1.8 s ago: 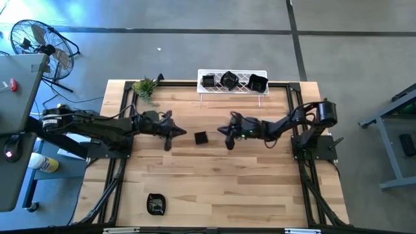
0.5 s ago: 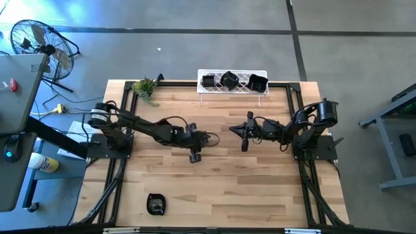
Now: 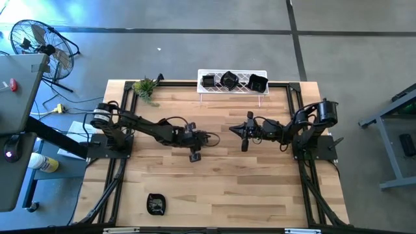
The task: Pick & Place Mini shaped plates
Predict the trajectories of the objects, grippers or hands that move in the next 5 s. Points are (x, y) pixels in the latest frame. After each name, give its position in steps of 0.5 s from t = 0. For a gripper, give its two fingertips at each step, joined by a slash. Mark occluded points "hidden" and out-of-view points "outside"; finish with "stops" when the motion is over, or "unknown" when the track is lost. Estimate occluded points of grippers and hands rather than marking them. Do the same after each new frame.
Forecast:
small black square plate: (201, 138) (201, 138) (201, 138) (201, 138) (201, 138) (202, 132) (204, 86) (209, 80) stops
robot's left gripper: (202, 141)/(202, 144) (202, 140)/(202, 144) (202, 142)/(202, 143) (200, 139)/(201, 143) (201, 142)/(201, 143) (201, 135)/(201, 135) (204, 91)/(204, 91) (209, 85)/(209, 85) (209, 86)/(209, 87) (207, 80)/(208, 85) (206, 83)/(207, 86)

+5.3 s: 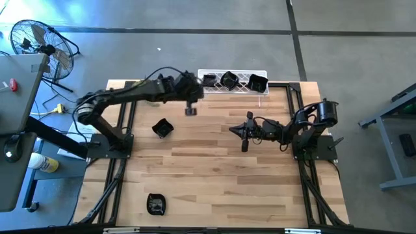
black flared-corner plate: (162, 128) (162, 128) (162, 128) (162, 128) (175, 131) (190, 134) (205, 134) (214, 134) stops
robot's left gripper: (201, 95)/(201, 96) (178, 120)/(178, 120) (159, 119)/(159, 119) (157, 119)/(159, 122) (159, 123)/(159, 123) (178, 127)/(178, 127) (203, 128)/(203, 128) (210, 130)/(210, 130) (209, 127)/(210, 129) (201, 123)/(201, 123) (186, 114)/(186, 114)

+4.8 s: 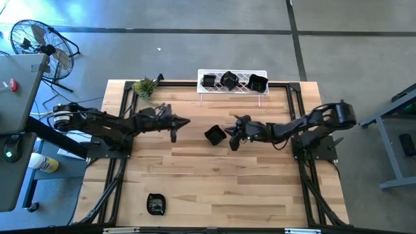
black flared-corner plate: (215, 135) (215, 135) (215, 135) (214, 133) (219, 123) (249, 89) (259, 78) (258, 80) stops
robot's left gripper: (190, 121)/(190, 121) (185, 112)/(185, 112) (185, 114)/(185, 114) (185, 114)/(185, 114) (185, 115)/(185, 115) (185, 115)/(185, 115) (186, 115)/(186, 115) (186, 116)/(186, 116) (186, 116)/(186, 116) (185, 117)/(185, 117) (183, 136)/(183, 136)
robot's right gripper: (224, 130)/(225, 130) (223, 133)/(225, 131) (222, 132)/(224, 130) (222, 132)/(222, 132) (222, 126)/(223, 126) (262, 87)/(262, 87) (266, 82)/(266, 82) (266, 83)/(266, 83) (261, 79)/(265, 81) (247, 103)/(247, 102) (244, 121)/(244, 120)

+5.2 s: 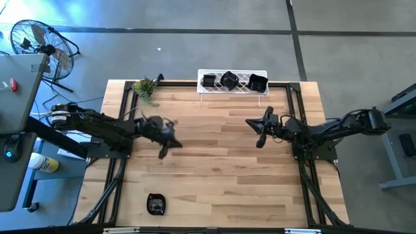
glossy black rounded plate: (156, 204) (156, 204) (156, 204) (156, 204) (156, 204) (156, 204) (157, 200) (170, 181) (196, 149) (218, 130) (225, 132)
robot's left gripper: (182, 146)/(182, 146) (164, 171)/(164, 173) (160, 185)/(158, 189) (160, 191)/(158, 195) (160, 193)/(158, 197) (161, 197)/(160, 197) (160, 193)/(160, 193) (174, 173)/(174, 173) (193, 143)/(193, 143) (214, 128)/(214, 128) (217, 129)/(217, 129)

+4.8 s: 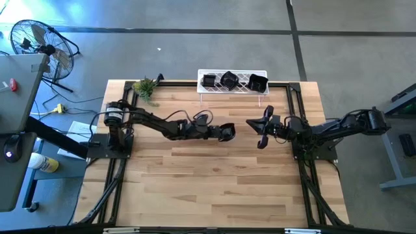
glossy black rounded plate: (226, 132) (222, 131) (224, 135) (225, 137) (225, 137) (225, 137) (224, 137) (213, 118) (225, 79) stops
robot's left gripper: (219, 131)/(219, 131) (214, 131)/(214, 131) (213, 132)/(215, 133) (212, 140)/(212, 141) (195, 135)/(195, 135) (189, 132)/(189, 132) stops
robot's right gripper: (246, 121)/(246, 121) (246, 121)/(246, 121) (246, 121)/(246, 120) (240, 122)/(241, 121) (234, 131)/(235, 131) (231, 133)/(233, 132) (230, 133)/(230, 133) (221, 115)/(221, 115) (236, 80)/(237, 80) stops

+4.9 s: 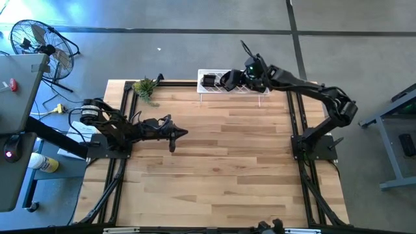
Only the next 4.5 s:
robot's left gripper: (188, 132)/(188, 132) (188, 131)/(188, 132) (188, 129)/(188, 130) (188, 128)/(188, 128) (186, 130)/(186, 130) (180, 120)/(180, 120) (170, 114)/(170, 114) (160, 110)/(161, 111) stops
robot's right gripper: (236, 78)/(239, 79) (238, 79)/(238, 78) (236, 89)/(236, 89) (236, 84)/(236, 84) (229, 112)/(229, 112) (249, 125)/(249, 125) (259, 121)/(259, 121) (263, 116)/(263, 116) (267, 108)/(267, 108) (268, 104)/(269, 104)

